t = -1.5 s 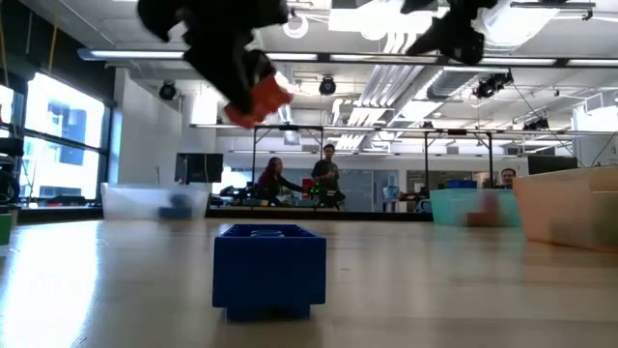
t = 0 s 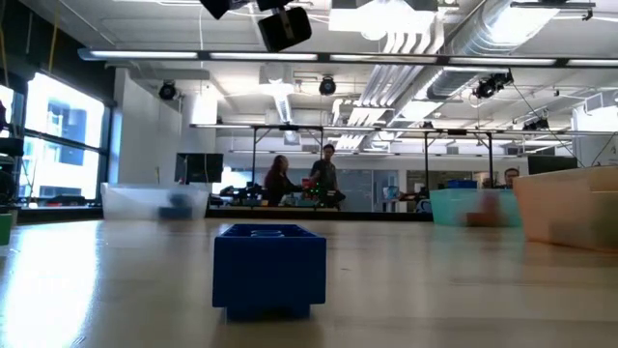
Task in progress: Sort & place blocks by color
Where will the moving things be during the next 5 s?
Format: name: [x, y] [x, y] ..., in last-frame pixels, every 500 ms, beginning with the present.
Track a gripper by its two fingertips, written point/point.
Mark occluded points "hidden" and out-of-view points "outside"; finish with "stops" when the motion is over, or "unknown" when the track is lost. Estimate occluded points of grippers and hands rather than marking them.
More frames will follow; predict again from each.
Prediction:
red block: hidden hidden hidden hidden hidden [313, 10] [327, 57] [362, 104] [412, 139] [467, 154] [500, 165]
robot's left gripper: outside outside outside outside outside [316, 31]/outside [306, 61]/[301, 33] [283, 107]/[284, 93] [273, 119]/[276, 110] [267, 100]/[272, 93] [265, 95]/[271, 89]
robot's right gripper: outside outside outside outside outside outside [318, 49]/[319, 57] [351, 107]/[356, 112] [402, 140]/[409, 141] [459, 154]/[466, 152] [501, 174]/[509, 171]

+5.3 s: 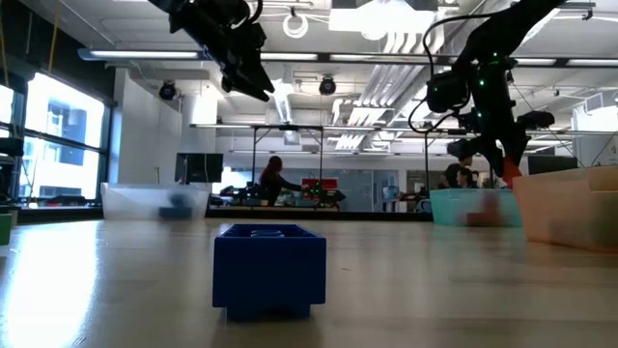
red block: [511, 174] [503, 197] [495, 206] stops
robot's left gripper: [265, 95]/[271, 89] [255, 103]/[260, 96] [248, 81]/[253, 73] [247, 76]/[251, 69] [247, 76]/[252, 68] [248, 77]/[254, 66] stops
robot's right gripper: [502, 176]/[510, 173] [495, 181]/[511, 176] [475, 170]/[496, 168] [481, 156]/[509, 158] [519, 128]/[554, 138] outside outside outside outside outside outside

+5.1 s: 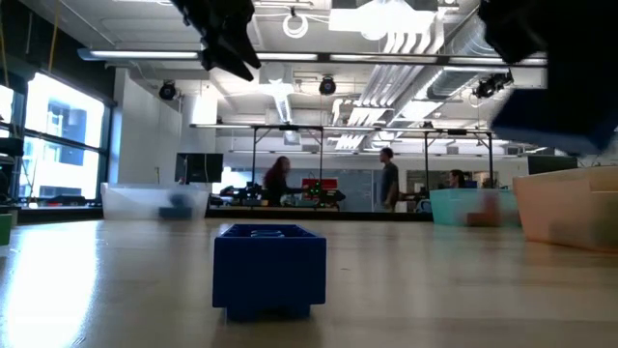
blue block: [554, 121] [433, 84] [312, 47] [309, 25] [312, 20] [315, 20] [313, 21] [306, 32] [266, 82] [210, 134] [177, 157]
robot's left gripper: [250, 77]/[257, 66] [257, 69]/[262, 57] [256, 65]/[257, 47] [274, 33]/[270, 6] [297, 13]/outside [317, 22]/outside [326, 18]/[325, 6] [323, 26]/[322, 19] [290, 83]/[291, 79] [213, 133]/[216, 133] [178, 158]/[182, 158]
robot's right gripper: [561, 140]/[571, 150] [369, 96]/[376, 104] [303, 49]/[307, 57] [299, 23]/[301, 31] [302, 16]/[303, 23] [305, 20]/[306, 27] [305, 21]/[306, 28] [306, 29]/[309, 41] [307, 36]/[313, 57] [302, 31]/[308, 53] [301, 28]/[307, 52]

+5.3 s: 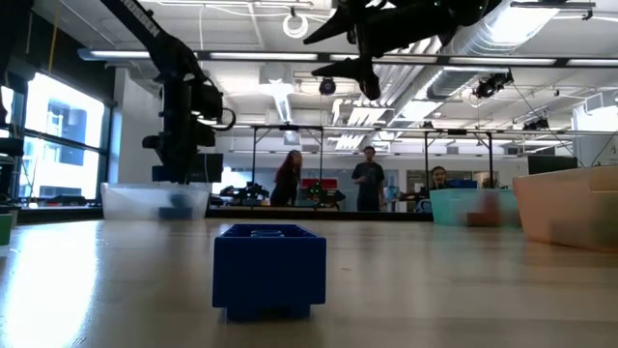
blue block: [172, 173] [160, 186] [149, 199] [137, 212] stops
red block: hidden hidden hidden hidden hidden hidden hidden hidden hidden [455, 110] [400, 117]
robot's left gripper: [174, 176]/[177, 176] [163, 192]/[171, 194] [161, 185]/[173, 187] [183, 146]/[196, 144] [199, 108]/[212, 102] [206, 100]/[219, 92] [209, 98]/[221, 89] [209, 98]/[221, 89] [210, 98]/[220, 90] [206, 98]/[214, 97] [206, 99]/[213, 98]
robot's right gripper: [304, 43]/[311, 71] [319, 35]/[330, 72] [454, 66]/[471, 108] outside outside outside outside outside outside [514, 123]/[528, 139] [382, 122]/[393, 130]

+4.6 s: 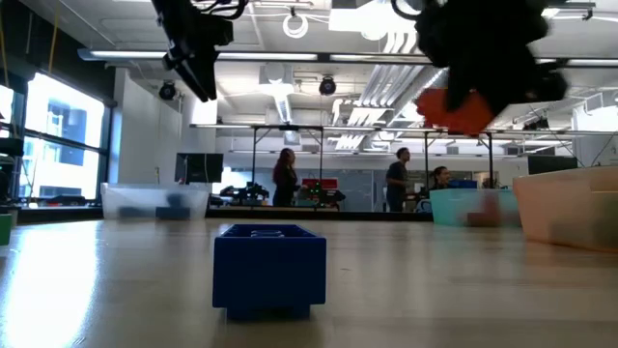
red block: [455, 110] [386, 119] [403, 133] [441, 154] [463, 180] [468, 199] [469, 206] stops
robot's left gripper: [205, 99]/[213, 98] [206, 99]/[213, 98] [206, 99]/[213, 97] [208, 98]/[221, 88] [209, 86]/[226, 71] [185, 77]/[207, 61] [150, 67]/[179, 54] [85, 66]/[135, 55] [18, 104]/[90, 103] outside/[65, 155] outside/[50, 202]
robot's right gripper: [459, 118]/[473, 132] [380, 126]/[390, 133] [397, 143]/[406, 145] [443, 162]/[451, 160] [467, 186]/[473, 184] [467, 192]/[478, 186] [466, 192]/[475, 186] [461, 192]/[469, 185] [459, 192]/[467, 186] stops

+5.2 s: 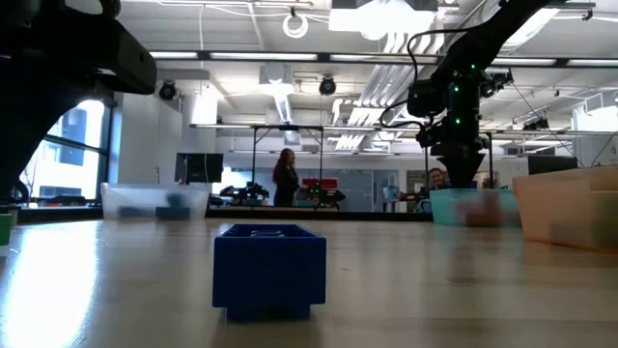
green block: [2, 230] [2, 230] [8, 232] [103, 172] [206, 120] [251, 89] [278, 53] [305, 17] [308, 13] [309, 12] [312, 18]
robot's left gripper: outside/[42, 202] outside/[9, 264] outside [94, 179]/[109, 179] [204, 133]/[212, 129] [255, 107]/[259, 99] [284, 75]/[284, 63] [308, 32]/[306, 18] [311, 28]/[309, 15] [314, 22]/[312, 9] [315, 30]/[312, 8]
robot's right gripper: [457, 193]/[465, 188] [457, 193]/[465, 188] [453, 193]/[463, 192] [435, 167]/[448, 174] [398, 113]/[412, 129] [357, 53]/[365, 79] outside/[333, 13] outside outside/[304, 13] outside/[307, 25] [302, 0]/[305, 16]

